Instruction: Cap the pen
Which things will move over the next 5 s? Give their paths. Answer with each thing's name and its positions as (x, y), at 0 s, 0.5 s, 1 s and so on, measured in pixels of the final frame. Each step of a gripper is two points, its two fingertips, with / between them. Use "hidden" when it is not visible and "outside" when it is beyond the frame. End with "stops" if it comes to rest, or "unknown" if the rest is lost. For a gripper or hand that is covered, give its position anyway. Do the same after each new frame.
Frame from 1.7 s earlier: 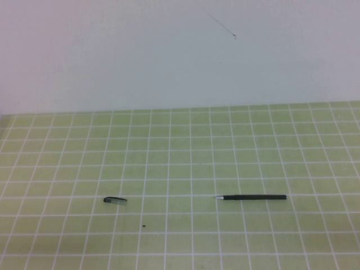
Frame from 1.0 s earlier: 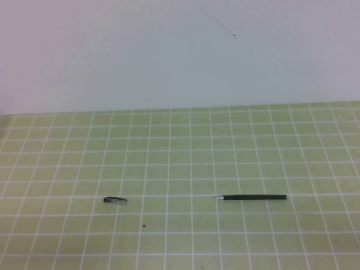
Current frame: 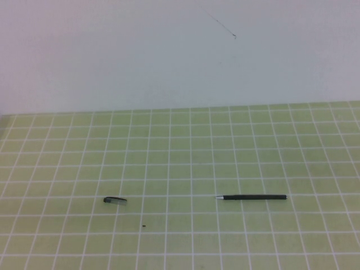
black pen: (251, 197) (251, 197) (251, 197) (251, 197) (251, 197) (251, 197) (252, 198) (252, 198) (252, 199) (246, 188) (239, 177)
robot's left gripper: outside outside (41, 182)/(41, 182) (52, 175)/(52, 175) (64, 170)/(64, 170) (63, 169)/(63, 169) (67, 183)/(67, 183) (68, 183)/(68, 183) (68, 183)/(68, 183) (76, 186)/(76, 186) (54, 165)/(54, 165)
robot's right gripper: outside outside (311, 199)/(311, 198) (287, 201)/(286, 188) (283, 212)/(280, 193) (282, 207)/(280, 194) (279, 209)/(278, 196) (279, 212)/(278, 193) (279, 210)/(278, 198) (281, 202)/(280, 199) (255, 180)/(256, 176)

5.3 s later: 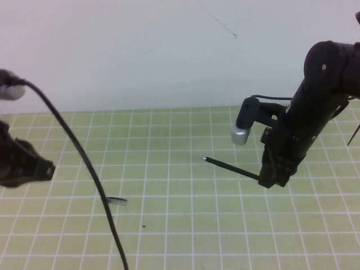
black pen: (236, 170) (247, 168) (258, 166) (263, 165) (263, 165) (263, 164) (263, 163) (263, 161) (262, 160) (263, 156) (252, 129)
clear pen cap with black clip: (115, 201) (115, 201) (115, 201) (115, 201) (115, 201) (115, 201) (115, 203) (115, 204) (115, 203) (115, 206) (112, 180)
robot's left gripper: (54, 166)/(54, 166) (62, 151)/(87, 169) (103, 172)/(107, 199) (122, 182)/(118, 201) (126, 178)/(122, 198) (127, 184)/(122, 203) (123, 198)/(122, 202) (123, 200)/(123, 200) (124, 194)/(122, 206) (125, 202)/(124, 206) (123, 187)/(123, 187)
robot's right gripper: (262, 183)/(262, 180) (285, 181)/(286, 178) (282, 181)/(283, 178) (294, 179)/(295, 175) (294, 179)/(295, 175) (294, 179)/(295, 175) (294, 179)/(295, 175) (293, 176)/(294, 173) (292, 174)/(293, 171) (293, 169)/(294, 166) (296, 168)/(297, 165)

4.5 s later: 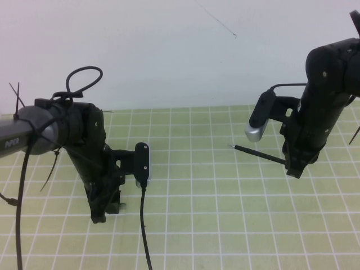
black pen: (263, 156) (252, 129) (240, 102) (231, 158) (211, 219) (200, 245) (200, 246) (198, 253) (193, 260) stops
clear pen cap with black clip: (115, 206) (112, 180) (110, 153) (94, 164) (106, 191) (123, 206) (130, 206) (133, 210) (134, 212) (135, 217) (135, 222)
robot's left gripper: (125, 202)/(124, 206) (123, 187)/(123, 187) (120, 152)/(120, 152) (113, 167)/(113, 167) (114, 190)/(114, 190) (138, 204)/(138, 204) (140, 209)/(140, 209) (141, 216)/(141, 216) (142, 216)/(142, 216) (144, 224)/(144, 224) (144, 227)/(144, 227)
robot's right gripper: (293, 169)/(294, 166) (296, 168)/(297, 165) (269, 123)/(271, 120) (261, 171)/(264, 168) (241, 268)/(243, 264) outside outside outside outside outside outside

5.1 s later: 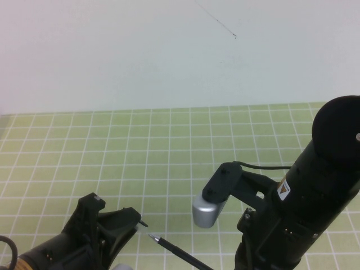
black pen: (195, 263) (188, 260) (181, 255) (174, 254) (168, 248) (180, 190) (231, 176) (246, 182) (248, 184) stops
clear pen cap with black clip: (135, 222) (142, 227) (138, 224) (136, 224) (133, 222) (155, 165) (219, 153) (237, 162) (241, 163) stops
robot's left gripper: (144, 227)/(144, 227) (151, 234)/(151, 234) (153, 237)/(153, 237) (153, 237)/(153, 237) (153, 236)/(153, 236) (147, 202)/(151, 227) (80, 155)/(80, 155) (68, 155)/(68, 155) (68, 155)/(68, 155) (83, 156)/(83, 156) (80, 148)/(80, 148)
robot's right gripper: outside outside outside outside outside/(194, 266) (198, 237)/(201, 233) (244, 187)/(248, 187) (245, 201)/(255, 201) (244, 188)/(261, 188) (298, 136)/(299, 136) (310, 136)/(311, 135)

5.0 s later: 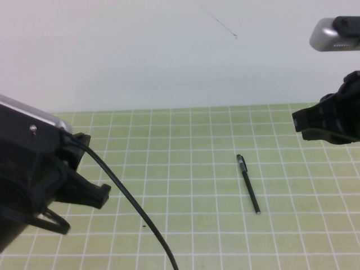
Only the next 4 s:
robot's left gripper: (80, 148)/(80, 148) outside outside outside outside outside outside stops
robot's right gripper: (310, 136)/(311, 135) outside outside outside outside outside outside outside outside

